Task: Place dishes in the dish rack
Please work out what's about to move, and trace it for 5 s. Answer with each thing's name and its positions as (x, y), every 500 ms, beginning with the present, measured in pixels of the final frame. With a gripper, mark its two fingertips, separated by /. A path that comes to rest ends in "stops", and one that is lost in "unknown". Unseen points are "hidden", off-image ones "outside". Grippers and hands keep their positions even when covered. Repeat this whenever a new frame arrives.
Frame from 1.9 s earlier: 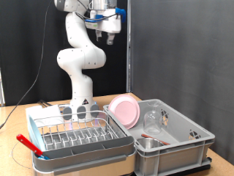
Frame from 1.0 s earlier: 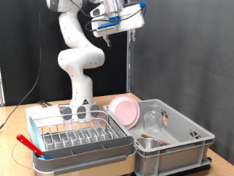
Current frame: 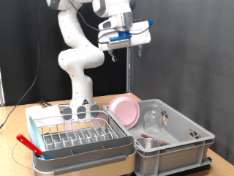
robot gripper: (115, 61)/(139, 56) (120, 63)/(138, 56) (124, 64)/(137, 56) (128, 65)/(134, 58) (127, 68)/(127, 62) (124, 74)/(125, 67) (127, 79)/(123, 73) (130, 85)/(122, 79) (130, 93)/(122, 86) (129, 99)/(121, 90) (127, 103)/(120, 94)

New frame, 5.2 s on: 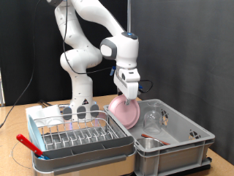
pink plate: (124, 112) (125, 112) (126, 112) (126, 105) (124, 95) (119, 96) (107, 97) (96, 95) (86, 95) (75, 99) (68, 101)
robot gripper: (127, 105)/(120, 96) (126, 105)/(122, 100) (125, 105)/(124, 103) (124, 100)/(123, 98) (120, 88)/(120, 87) (112, 85)/(113, 84) (99, 86)/(100, 85) (85, 84)/(87, 84) (74, 83)/(76, 83) (66, 85)/(68, 85) (61, 85)/(64, 86)

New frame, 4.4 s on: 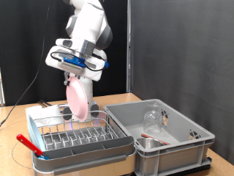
pink plate: (77, 99) (70, 100) (63, 102) (57, 107) (54, 116) (50, 127) (51, 134) (48, 135) (47, 135) stops
robot gripper: (67, 85)/(69, 85) (62, 85)/(65, 86) (57, 86)/(60, 87) (52, 90)/(55, 91) (48, 99)/(51, 100) (45, 110)/(48, 111) (46, 116)/(50, 118) (41, 116)/(52, 119) (32, 109)/(51, 116) (24, 101)/(52, 110) (30, 100)/(57, 106)

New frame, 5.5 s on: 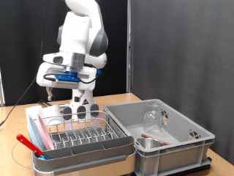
robot gripper: (51, 100)/(77, 101) (69, 100)/(92, 96) (90, 96)/(108, 90) (107, 94)/(120, 87) (123, 93)/(134, 85) (140, 94)/(148, 85) (148, 97)/(155, 87) (150, 104)/(155, 94) (151, 122)/(156, 110) (151, 137)/(155, 125) (149, 148)/(153, 136)

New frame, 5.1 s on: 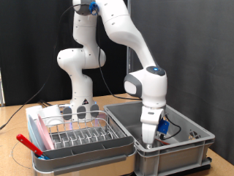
small steel pot: (149, 150) (149, 150) (151, 149) (155, 141) (155, 129) (149, 119) (143, 109) (134, 104) (123, 102) (110, 103) (98, 104)
robot gripper: (149, 150)/(153, 138) (149, 150)/(152, 142) (150, 147)/(151, 144) (153, 137)/(153, 135) (152, 123)/(153, 121) (147, 115)/(147, 113) (142, 106)/(142, 104) (134, 101)/(134, 100) (124, 100)/(123, 98) (112, 102)/(112, 100) (100, 104)/(100, 102)

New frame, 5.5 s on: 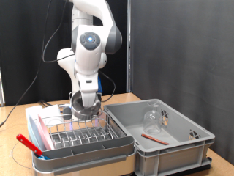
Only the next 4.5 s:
small steel pot: (86, 105) (83, 112) (81, 119) (79, 119) (79, 119) (79, 119) (79, 119) (79, 120) (79, 121) (78, 122)
robot gripper: (88, 107)/(88, 105) (86, 114)/(86, 111) (84, 122)/(84, 118) (88, 120)/(84, 109) (89, 113)/(84, 101) (89, 111)/(84, 100) (87, 115)/(82, 104) (82, 124)/(80, 111) (78, 122)/(78, 110) (68, 121)/(72, 109)

